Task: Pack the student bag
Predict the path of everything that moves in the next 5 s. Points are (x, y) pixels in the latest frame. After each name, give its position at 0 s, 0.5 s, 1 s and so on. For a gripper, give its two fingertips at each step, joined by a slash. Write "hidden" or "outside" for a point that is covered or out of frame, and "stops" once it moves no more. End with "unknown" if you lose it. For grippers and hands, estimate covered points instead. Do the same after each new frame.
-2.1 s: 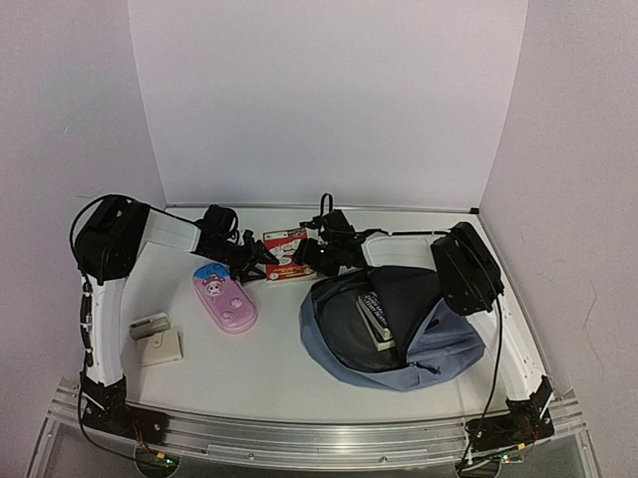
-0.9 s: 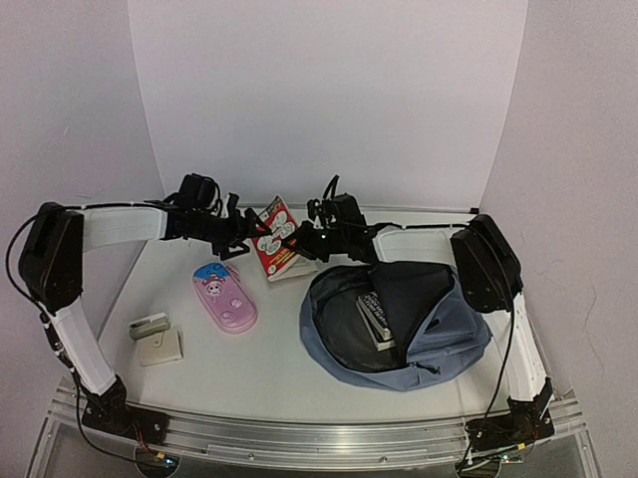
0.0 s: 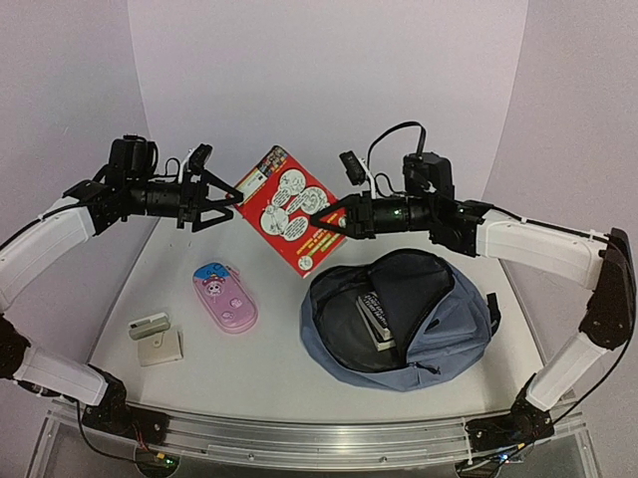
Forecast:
red paperback book: (291, 211) (292, 222) (289, 230) (285, 206) (288, 206) (290, 209) (294, 210) (287, 239) (288, 246) (286, 261) (294, 262)
robot's left gripper: (233, 214)/(242, 197) (245, 204)/(245, 202) (242, 213)/(243, 210) (237, 198)/(238, 194) (239, 197)/(239, 193) (240, 200)/(240, 196) (235, 213)/(242, 190) (253, 236)/(259, 220) (264, 241)/(265, 238) (260, 257)/(262, 254) (270, 261)/(272, 258)
robot's right gripper: (313, 220)/(315, 221) (317, 231)/(319, 232) (348, 195)/(369, 207) (339, 232)/(353, 255) (318, 225)/(329, 253) (317, 214)/(320, 229) (324, 212)/(325, 215) (320, 231)/(321, 234) (319, 229)/(330, 242) (375, 218)/(413, 229) (434, 260)/(471, 270)

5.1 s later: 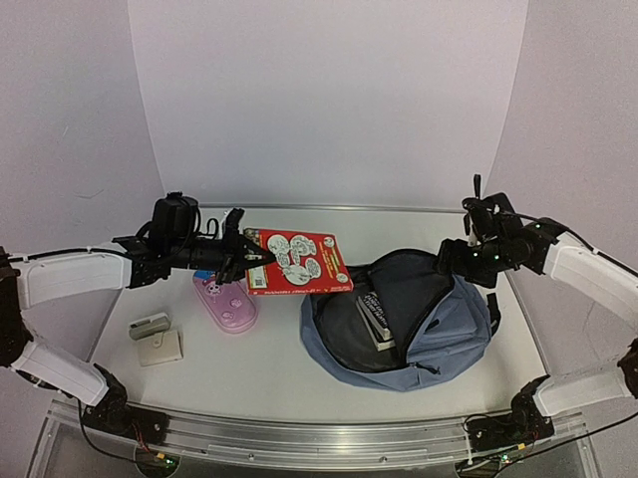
red paperback book: (296, 262) (322, 280) (348, 295) (376, 299) (384, 306) (386, 310) (408, 306) (411, 306) (410, 306) (410, 306) hidden
robot's left gripper: (272, 262)/(274, 259) (281, 267)/(283, 264) (322, 295)/(324, 291) (356, 299)/(359, 296) (345, 317)/(367, 308) (336, 318)/(361, 313) (374, 320)/(396, 316) (357, 311)/(386, 309) (294, 297)/(329, 293) (302, 318)/(306, 318) (309, 301)/(310, 301)
robot's right gripper: (434, 265)/(467, 275) (441, 277)/(443, 277) (450, 249)/(451, 250) (448, 247)/(448, 248) (446, 247)/(447, 247) (445, 246)/(445, 247) (444, 247)/(445, 248) (448, 249)/(449, 250) (441, 248)/(442, 249) (395, 264)/(395, 264) (367, 266)/(367, 266)

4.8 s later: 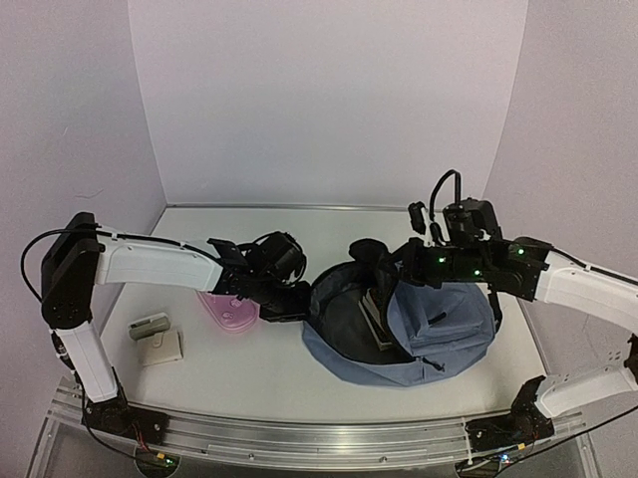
robot's left gripper: (307, 315)/(308, 315) (307, 294)/(308, 294) (285, 288)/(299, 282) (255, 289)/(282, 276) (283, 303)/(310, 292) (278, 297)/(305, 283) (248, 292)/(275, 274) (236, 294)/(263, 275) (201, 291)/(229, 268) (198, 311)/(216, 288) (218, 297)/(220, 294)
robot's right gripper: (381, 265)/(382, 265) (339, 272)/(344, 274) (321, 246)/(352, 259) (375, 260)/(402, 269) (395, 328)/(418, 334) (353, 317)/(384, 317) (308, 325)/(337, 316) (317, 320)/(321, 318) (307, 319)/(317, 316) (270, 305)/(281, 302) (269, 305)/(280, 302)

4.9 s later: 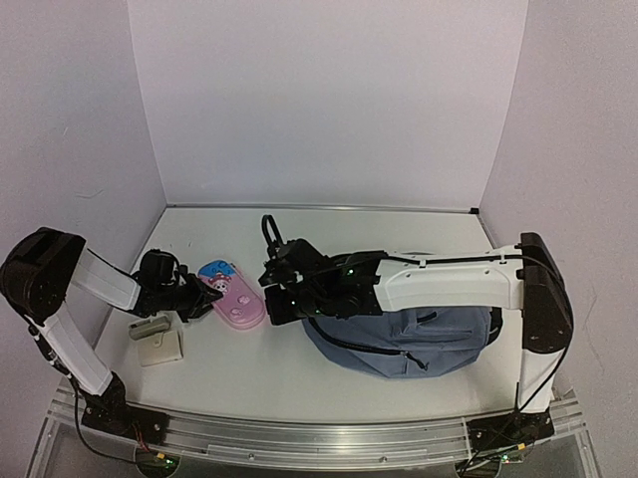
pink and blue pencil case: (231, 295) (229, 282) (239, 251) (242, 234) (251, 226) (261, 238) (271, 254) (281, 269) (254, 259) (232, 253) (232, 260)
robot's left gripper: (216, 301)/(220, 295) (211, 282)/(213, 279) (221, 252)/(222, 249) (225, 240)/(225, 237) (234, 241)/(235, 230) (231, 261)/(245, 237) (242, 258)/(249, 243) (246, 256)/(247, 253) (216, 258)/(219, 253) (200, 256)/(202, 250) (200, 260)/(203, 254)
robot's right gripper: (269, 305)/(280, 302) (273, 292)/(291, 291) (265, 261)/(288, 282) (257, 263)/(276, 281) (264, 246)/(271, 252) (321, 224)/(327, 229) (321, 273)/(323, 275) (316, 277)/(322, 281) (296, 305)/(327, 295) (308, 328)/(329, 317) (320, 310)/(321, 310)

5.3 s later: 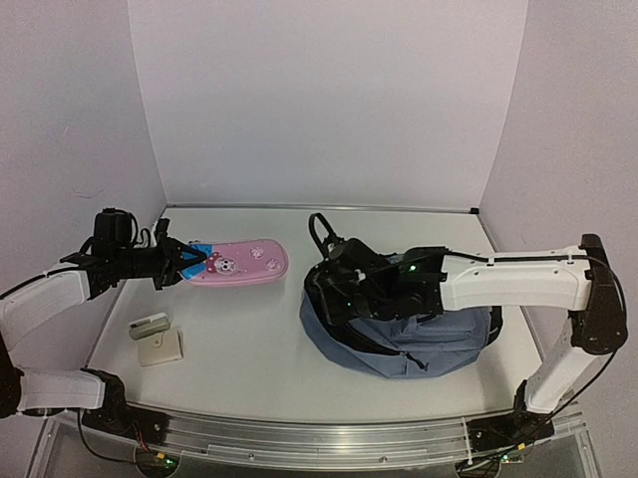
pink and blue pencil case: (234, 263) (278, 282) (335, 292) (365, 298) (395, 308) (395, 309) (405, 312) (415, 316) hidden hidden hidden
blue-grey backpack: (398, 316) (398, 312) (398, 305) (398, 303) (398, 302) (398, 302) (398, 303) (397, 306) stops
robot's left gripper: (202, 263)/(204, 256) (245, 279)/(248, 273) (310, 286)/(314, 280) (338, 289)/(343, 284) (372, 305)/(377, 301) (346, 303)/(368, 295) (374, 311)/(384, 308) (325, 302)/(353, 297) (241, 273)/(274, 258) (272, 292)/(303, 277) (302, 291)/(316, 283)
robot's right gripper: (335, 295)/(335, 295) (394, 257)/(395, 257) (403, 247)/(404, 247) (395, 242)/(396, 242) (391, 240)/(392, 240) (390, 241)/(390, 241) (390, 243)/(390, 243) (386, 247)/(386, 247) (309, 277)/(347, 273) (360, 325)/(394, 321) (407, 354)/(431, 352)

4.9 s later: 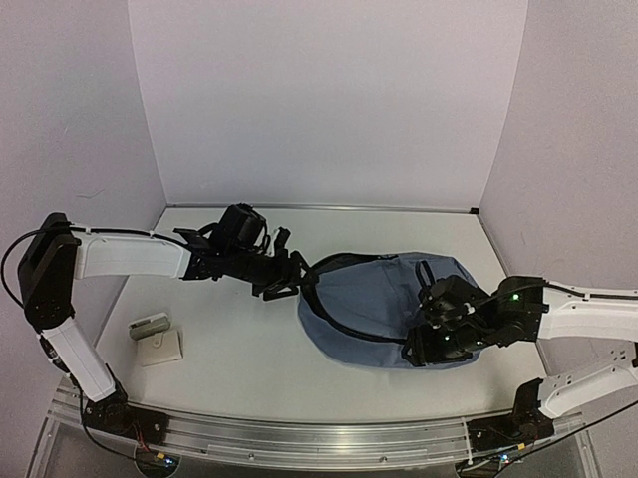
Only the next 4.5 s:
blue-grey backpack: (397, 311) (397, 311) (394, 310) (391, 311) (388, 313) (385, 316) (385, 316) (385, 316) (383, 315) (380, 314)
robot's left gripper: (298, 291)/(318, 280) (309, 291)/(312, 290) (307, 283)/(307, 283) (308, 278)/(308, 278) (282, 252)/(310, 251) (320, 332)/(341, 340) (340, 354)/(356, 358) (346, 351)/(351, 352) (341, 344)/(342, 344) (331, 335)/(331, 335)
robot's right gripper: (404, 353)/(430, 352) (409, 354)/(424, 353) (405, 355)/(406, 355) (365, 348)/(365, 348) (337, 328)/(351, 330) (377, 279)/(398, 287) (382, 283)/(403, 291) (390, 286)/(409, 294) (368, 319)/(396, 317) (356, 342)/(381, 332)

